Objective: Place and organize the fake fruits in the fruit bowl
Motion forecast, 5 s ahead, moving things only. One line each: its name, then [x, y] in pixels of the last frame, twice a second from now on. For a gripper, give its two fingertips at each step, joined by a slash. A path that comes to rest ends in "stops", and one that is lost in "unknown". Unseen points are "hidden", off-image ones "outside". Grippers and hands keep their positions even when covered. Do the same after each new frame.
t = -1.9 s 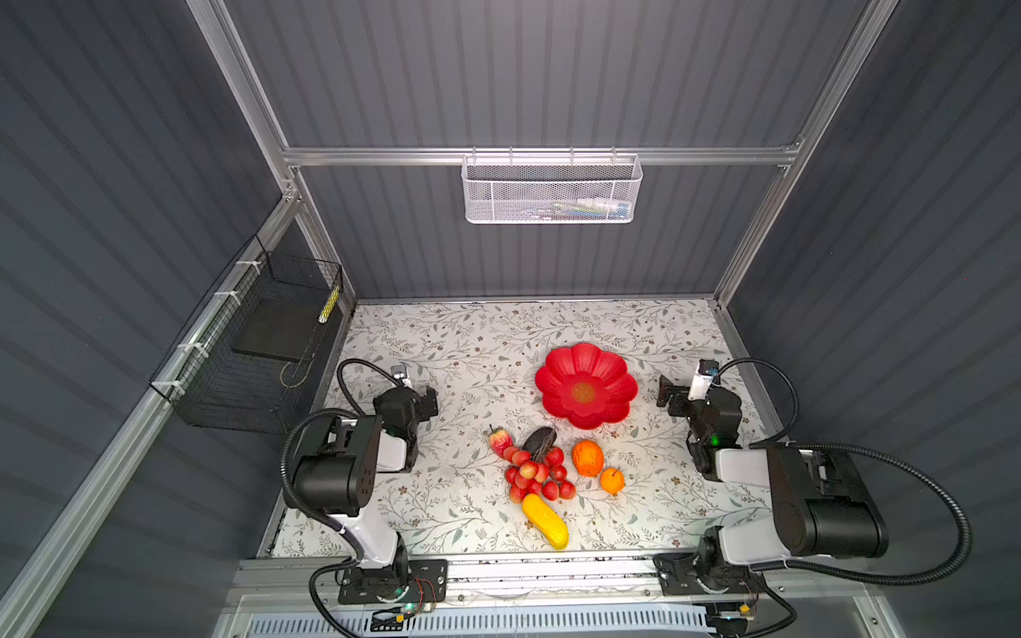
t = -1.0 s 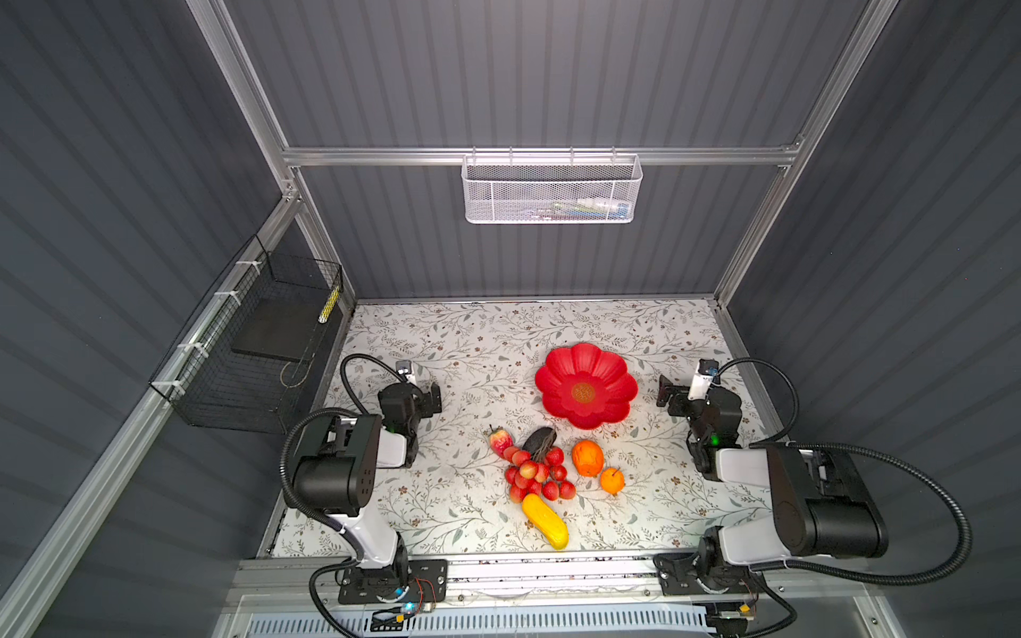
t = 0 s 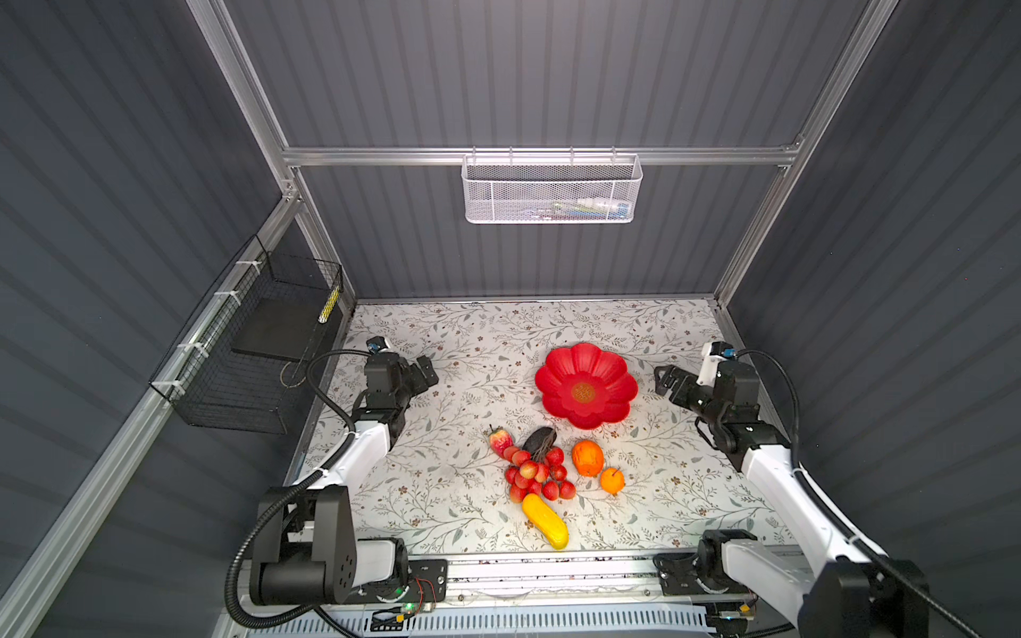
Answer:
small orange tangerine: [611, 480] [611, 480] [611, 480] [611, 480] hidden hidden [587, 381] stops
robot's left gripper: [395, 376]/[429, 360] [401, 385]/[434, 367] [402, 383]/[434, 364] [403, 385]/[435, 366] [410, 386]/[439, 366] [410, 390]/[439, 371] [421, 403]/[449, 384] [469, 430]/[501, 419] [491, 446]/[516, 440] [486, 418]/[505, 415] [548, 364]/[566, 365]
robot's right gripper: [655, 370]/[689, 384] [612, 462]/[646, 468] [603, 484]/[632, 487] [607, 477]/[626, 478] [600, 405]/[619, 405] [578, 375]/[595, 373] [573, 382]/[596, 379] [580, 346]/[618, 344] [594, 358]/[632, 359] [595, 358]/[633, 360] [618, 358]/[656, 365]

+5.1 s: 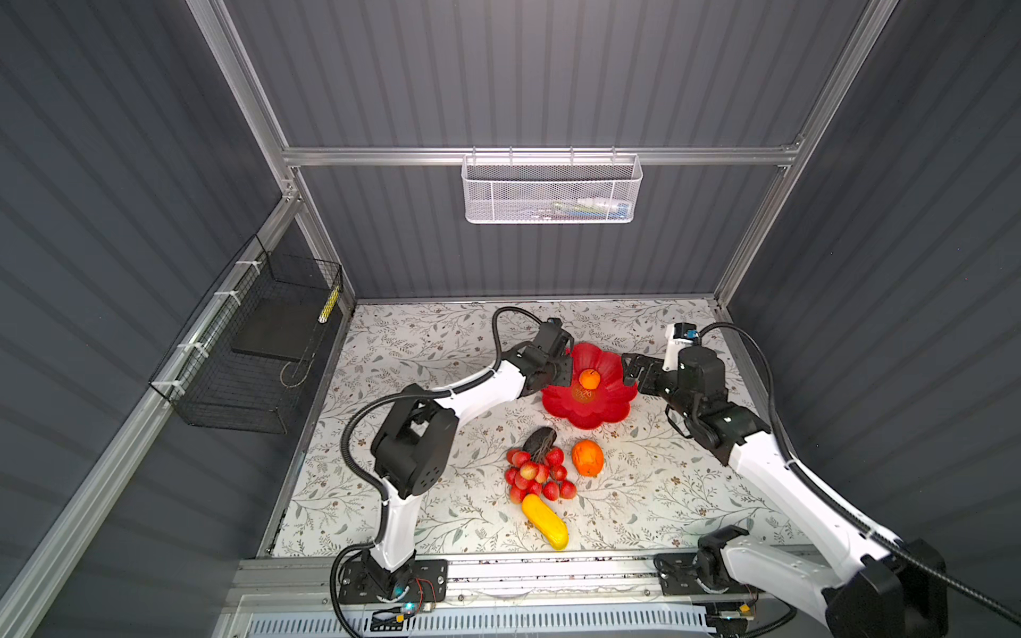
large orange: [587, 458] [587, 458] [587, 458] [587, 458] [587, 456] [611, 441] hidden [605, 384] stops
robot's left gripper: [554, 367]/[571, 369] [557, 382]/[583, 385] [537, 337]/[577, 338] [429, 404]/[470, 388] [407, 426]/[445, 402] [411, 425]/[450, 402] [421, 423]/[459, 401] [418, 424]/[456, 402] [467, 452]/[498, 437] [523, 522]/[565, 523] [524, 525]/[566, 522]
robot's right gripper: [623, 356]/[661, 363] [631, 354]/[668, 363] [618, 386]/[656, 392] [583, 460]/[621, 458] [572, 459]/[606, 456] [598, 452]/[623, 450] [607, 382]/[631, 384] [596, 381]/[621, 383] [600, 353]/[637, 357] [609, 351]/[648, 355] [616, 355]/[655, 360]

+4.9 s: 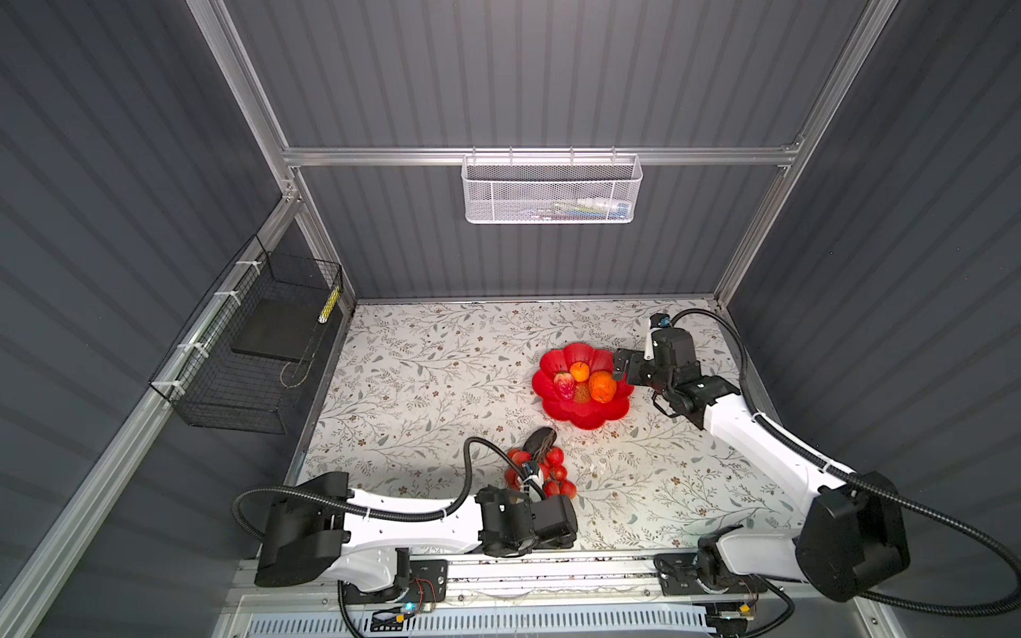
long yellow fruit: hidden [554, 526] [549, 492] [558, 406] [570, 377] [579, 382] [582, 390] [581, 392] [581, 392] [581, 392] hidden
robot's left gripper: [526, 527]/[568, 526] [535, 516]/[564, 513] [534, 508]/[552, 507] [545, 380]/[563, 381] [572, 367]/[587, 369] [581, 372]/[596, 374] [576, 383]/[601, 385] [545, 320]/[586, 324] [428, 397]/[471, 387] [411, 418]/[452, 400] [407, 420]/[449, 402]
robot's right gripper: [613, 356]/[652, 361] [617, 356]/[657, 361] [616, 356]/[655, 360] [618, 354]/[656, 360] [637, 360]/[676, 368] [636, 365]/[675, 374] [637, 364]/[675, 374] [631, 367]/[669, 375] [564, 417]/[590, 410] [536, 438]/[555, 431] [538, 433]/[541, 432]

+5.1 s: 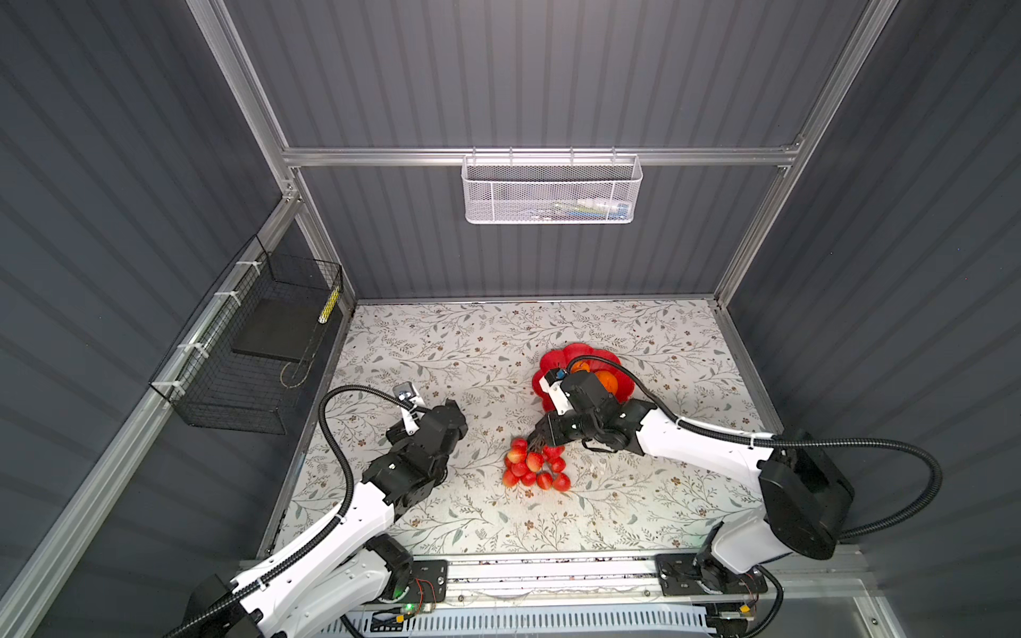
bunch of red berries: [536, 466] [538, 410] [554, 392] [562, 384] stops
robot's left gripper: [407, 420]/[448, 401] [405, 419]/[447, 400] [407, 418]/[449, 401] [425, 410]/[467, 400] [480, 409]/[517, 416] [532, 421]/[561, 441] [539, 434]/[552, 444] [539, 422]/[553, 433] [579, 392]/[592, 402] [591, 384]/[604, 393] [587, 395]/[601, 405]
robot's right gripper: [537, 427]/[539, 427] [547, 371]/[549, 371] [572, 345]/[573, 345] [573, 348]/[575, 349] [578, 330]/[600, 336] [612, 326]/[643, 332] [621, 328]/[653, 335] [621, 335]/[653, 343] [650, 343]/[684, 354] stops

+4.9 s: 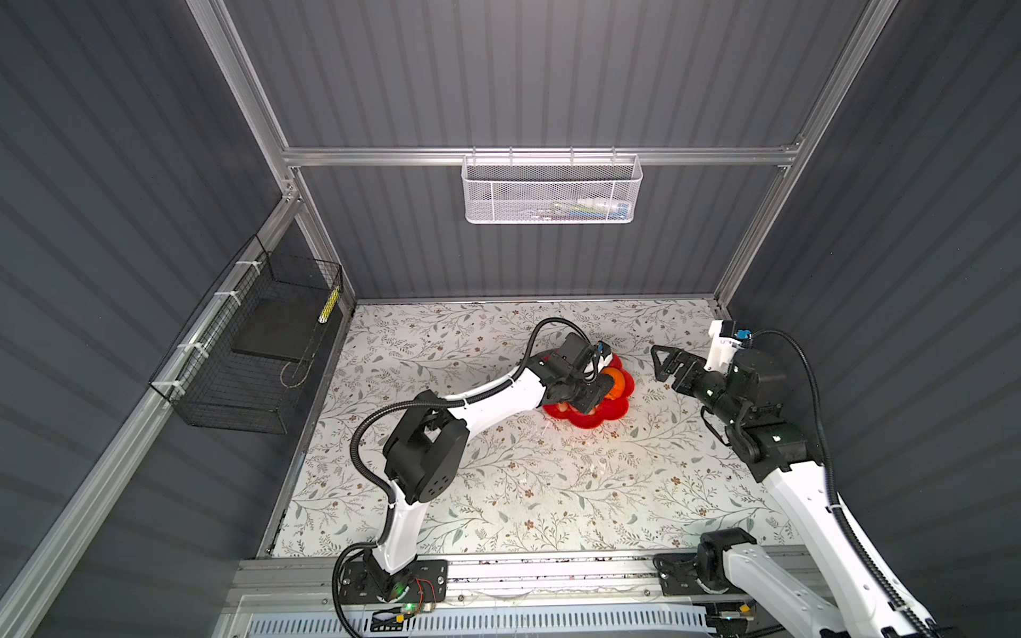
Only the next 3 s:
robot's left gripper: [587, 391]/[601, 401] [592, 403]/[605, 414] [587, 402]/[606, 417] [582, 364]/[617, 387] [440, 381]/[482, 388] [383, 408]/[423, 402] [387, 396]/[424, 389]
robot's right gripper: [653, 348]/[687, 360] [654, 352]/[688, 364] [657, 354]/[691, 366] [658, 354]/[691, 366] [655, 380]/[693, 389] [665, 393]/[707, 399] [665, 378]/[706, 383]

